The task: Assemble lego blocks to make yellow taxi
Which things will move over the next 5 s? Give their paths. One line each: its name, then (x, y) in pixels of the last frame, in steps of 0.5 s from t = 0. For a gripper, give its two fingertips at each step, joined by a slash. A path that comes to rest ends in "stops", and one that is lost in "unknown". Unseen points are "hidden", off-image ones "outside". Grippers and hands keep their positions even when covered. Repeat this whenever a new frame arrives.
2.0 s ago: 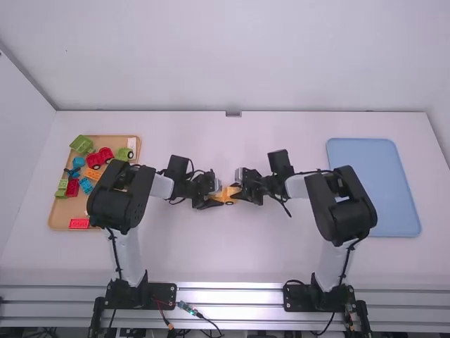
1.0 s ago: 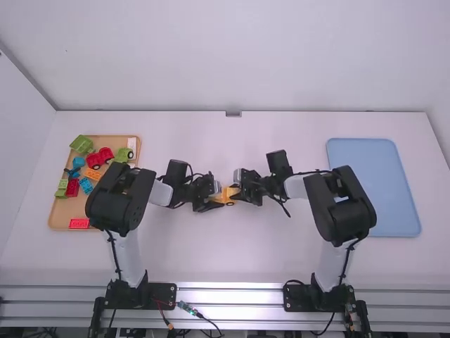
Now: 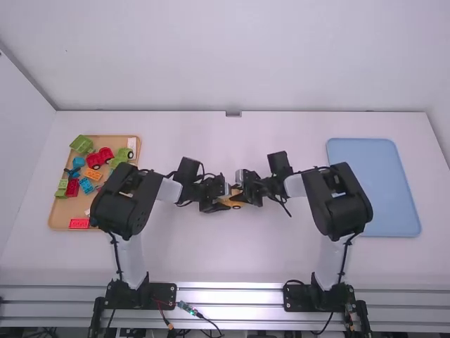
robot's right gripper: (230, 197)/(230, 190) (234, 199)/(234, 192) (234, 199)/(234, 192) (232, 201)/(232, 193) (230, 204)/(230, 190) (241, 185)/(241, 185) (234, 192)/(234, 192) (229, 197)/(229, 197) (231, 193)/(231, 193) (249, 164)/(249, 164) (269, 164)/(269, 163)

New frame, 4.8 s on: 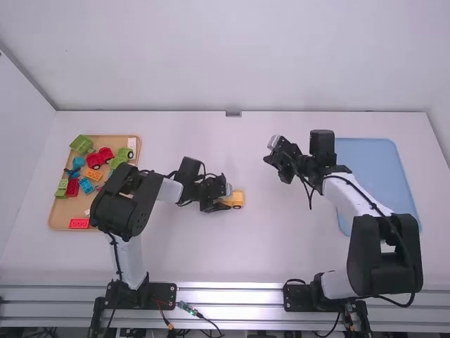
robot's left gripper: (229, 192)/(230, 207) (232, 189)/(233, 204) (232, 188)/(233, 205) (227, 183)/(230, 209) (161, 152)/(176, 177) (87, 158)/(116, 155) (84, 159)/(110, 147) (94, 179)/(116, 163) (82, 182)/(100, 160) (83, 181)/(100, 159) (87, 175)/(101, 156)
robot's right gripper: (264, 159)/(264, 159) (256, 179)/(273, 160) (258, 175)/(277, 156) (259, 174)/(278, 156) (259, 169)/(279, 151) (260, 160)/(280, 141) stops

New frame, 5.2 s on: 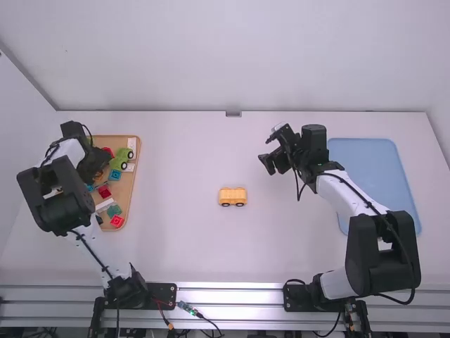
robot's left gripper: (93, 180)/(106, 163) (90, 180)/(102, 163) (93, 184)/(104, 169) (92, 183)/(103, 168) (93, 181)/(102, 170) (92, 182)/(103, 169) (93, 182)/(102, 171) (91, 184)/(99, 172) (93, 182)/(99, 174) (94, 181)/(99, 175) (98, 179)/(103, 173)

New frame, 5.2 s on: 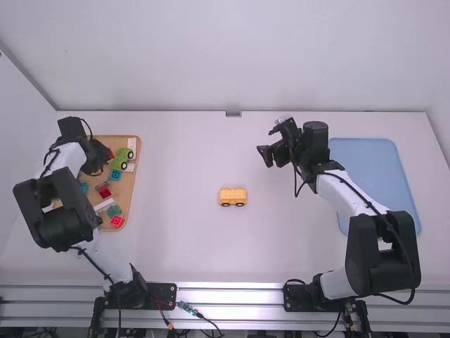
yellow lego brick: hidden hidden hidden (217, 159) (222, 158) (224, 158) (223, 159) (238, 159) (262, 159) (281, 175) (279, 192)
robot's left gripper: (99, 162)/(105, 156) (156, 142)/(163, 141) (204, 158)/(207, 163) (222, 161)/(223, 168) (224, 158)/(226, 164) (227, 160)/(228, 167) (225, 155)/(229, 168) (222, 152)/(231, 173) (204, 147)/(221, 165) (184, 134)/(208, 148) (182, 134)/(207, 147)
robot's right gripper: (258, 147)/(280, 134) (246, 147)/(261, 131) (235, 167)/(234, 147) (226, 170)/(223, 152) (226, 168)/(223, 154) (225, 164)/(224, 157) (225, 164)/(224, 157) (232, 152)/(232, 146) (257, 151)/(263, 150) (279, 174)/(287, 173) (273, 189)/(280, 188)

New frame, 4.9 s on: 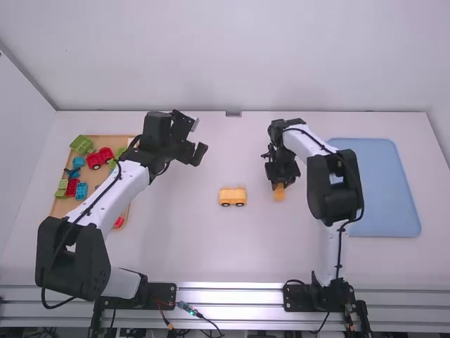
yellow lego brick: (279, 192) (276, 193) (273, 188) (270, 186) (269, 191) stops
robot's left gripper: (181, 134)/(207, 147) (182, 130)/(207, 143) (183, 132)/(208, 145) (183, 132)/(208, 144) (183, 132)/(208, 144) (183, 133)/(207, 146) (192, 149)/(210, 168) (202, 151)/(215, 177) (214, 164)/(218, 193) (223, 171)/(224, 199) (223, 171)/(225, 199)
robot's right gripper: (274, 188)/(282, 188) (272, 190)/(279, 189) (270, 189)/(277, 192) (271, 182)/(274, 188) (270, 181)/(283, 202) (272, 164)/(290, 184) (256, 140)/(283, 140) (258, 161)/(279, 142) (281, 186)/(286, 159) (279, 204)/(274, 178) (274, 201)/(269, 181)

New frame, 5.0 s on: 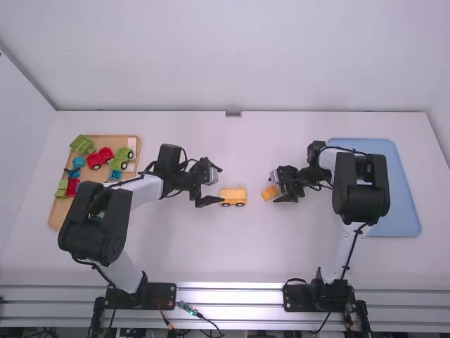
yellow lego brick: (270, 192) (270, 194) (269, 195) (270, 194) (270, 194) (270, 195) (270, 194) (270, 194) (269, 187) (265, 183) (257, 184)
robot's left gripper: (223, 171)/(225, 199) (222, 171)/(225, 199) (222, 171)/(225, 198) (222, 175)/(224, 202) (222, 176)/(223, 203) (222, 176)/(223, 203) (222, 176)/(223, 203) (222, 176)/(223, 203) (220, 176)/(222, 203) (220, 181)/(222, 208) (228, 179)/(229, 205)
robot's right gripper: (274, 201)/(269, 181) (270, 198)/(266, 182) (272, 202)/(269, 189) (271, 200)/(269, 188) (269, 199)/(267, 189) (269, 200)/(268, 191) (267, 200)/(267, 189) (267, 199)/(267, 191) (267, 200)/(266, 193) (266, 187)/(265, 180) (254, 189)/(253, 181)

